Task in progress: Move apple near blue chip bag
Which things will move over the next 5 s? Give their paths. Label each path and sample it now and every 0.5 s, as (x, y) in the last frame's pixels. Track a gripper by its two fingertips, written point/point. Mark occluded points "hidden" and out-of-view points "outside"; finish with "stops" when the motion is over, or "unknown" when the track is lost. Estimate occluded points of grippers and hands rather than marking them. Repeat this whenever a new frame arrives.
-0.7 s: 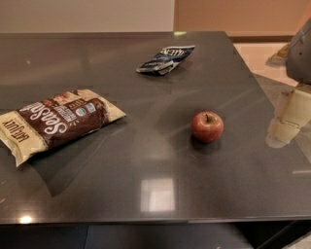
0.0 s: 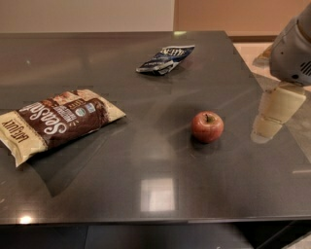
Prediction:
red apple: (207, 127) (207, 127) (207, 127) (207, 127) (207, 127) (205, 126) (202, 113) (199, 95) (196, 76) (193, 68) (190, 58)
robot gripper: (258, 140)/(255, 64) (241, 144)/(240, 73) (225, 147)/(224, 82) (214, 151)/(213, 90) (211, 151)/(211, 103) (208, 142)/(207, 109) (204, 126)/(203, 100) (200, 106)/(200, 84) (196, 86)/(197, 67) (193, 77)/(195, 60) (189, 68)/(192, 51)

